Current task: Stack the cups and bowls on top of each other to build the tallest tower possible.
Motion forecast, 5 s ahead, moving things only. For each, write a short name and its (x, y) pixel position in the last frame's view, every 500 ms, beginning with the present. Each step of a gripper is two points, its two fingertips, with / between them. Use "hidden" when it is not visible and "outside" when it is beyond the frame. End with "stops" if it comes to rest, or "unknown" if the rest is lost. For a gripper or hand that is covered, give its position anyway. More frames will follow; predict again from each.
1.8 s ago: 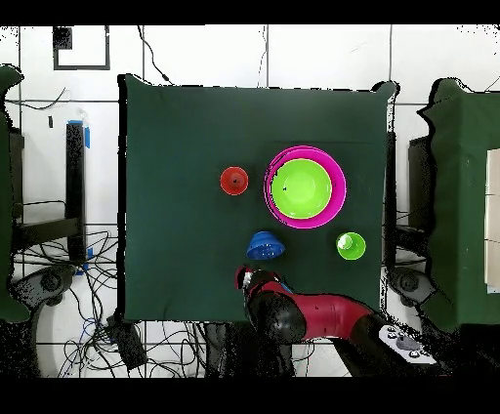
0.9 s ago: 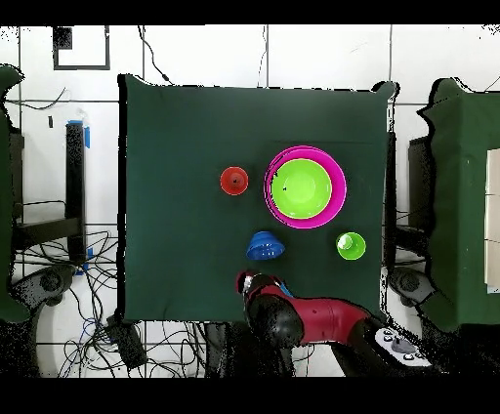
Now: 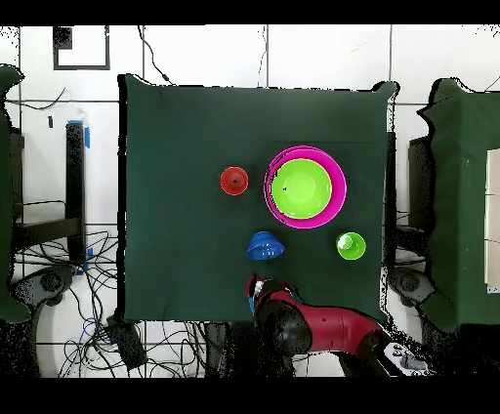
translucent light blue bowl: (270, 300) (270, 300) (270, 300) (268, 301) (262, 304) (259, 308) (259, 308) (274, 299) (282, 292) (286, 285) (283, 280)
gripper: (258, 274)/(272, 277) (261, 276)/(275, 280) (256, 290)/(269, 294) (247, 297)/(260, 301) (239, 306)/(252, 310) (241, 304)/(245, 306) (241, 303)/(245, 304) (245, 300)/(248, 301) (262, 290)/(262, 290) (274, 286)/(274, 286) (274, 280)/(274, 280)

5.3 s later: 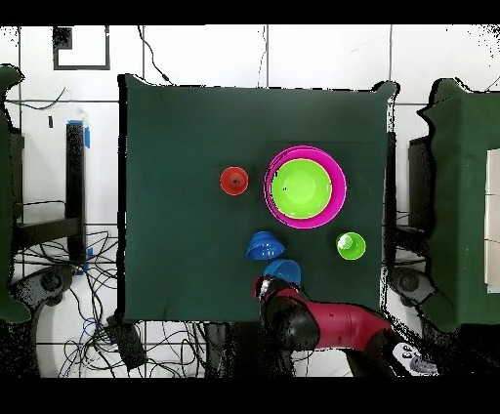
translucent light blue bowl: (282, 279) (291, 269) (296, 264) (299, 258) (298, 255) (299, 252) (291, 242) (285, 239) (291, 244) stops
dark blue bowl: (266, 246) (266, 246) (266, 246) (266, 246) (266, 246) (266, 246) (265, 246) (262, 254) (267, 272) (282, 280) (281, 279)
gripper: (273, 277)/(273, 277) (287, 273)/(287, 273) (299, 269)/(299, 269) (300, 262)/(300, 262) (299, 262)/(299, 262) (302, 258)/(302, 258) (312, 238)/(312, 238) (319, 213)/(319, 213) (320, 197)/(320, 197) (318, 195)/(318, 195) (314, 199)/(314, 199)

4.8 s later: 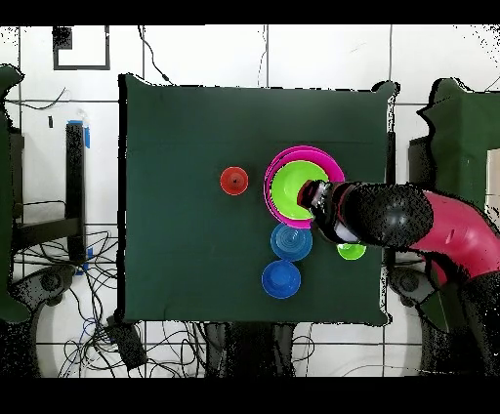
gripper: (317, 197)/(317, 197) (294, 202)/(301, 205) (262, 196)/(279, 201) (254, 201)/(270, 204) (265, 214)/(280, 218) (280, 229)/(295, 233) (284, 234)/(299, 239) (273, 235)/(287, 239) (266, 236)/(279, 241) (265, 240)/(278, 244) (268, 246)/(281, 251)

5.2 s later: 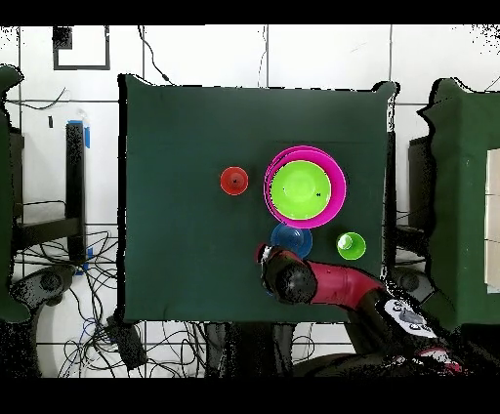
translucent light blue bowl: (291, 241) (290, 244) (289, 245) (294, 245) (304, 241) (313, 232) (323, 225) (324, 222) (321, 223) (318, 218) (315, 205)
lime green bowl: (300, 190) (300, 190) (300, 190) (300, 190) (300, 186) (300, 177) stops
gripper: (267, 247)/(281, 252) (265, 248)/(278, 252) (265, 242)/(277, 247) (279, 238)/(280, 238) (289, 227)/(289, 227) (295, 220)/(295, 220) (306, 215)/(306, 215) (306, 213)/(306, 213) (303, 215)/(303, 215) (296, 216)/(296, 216) (296, 198)/(296, 198)

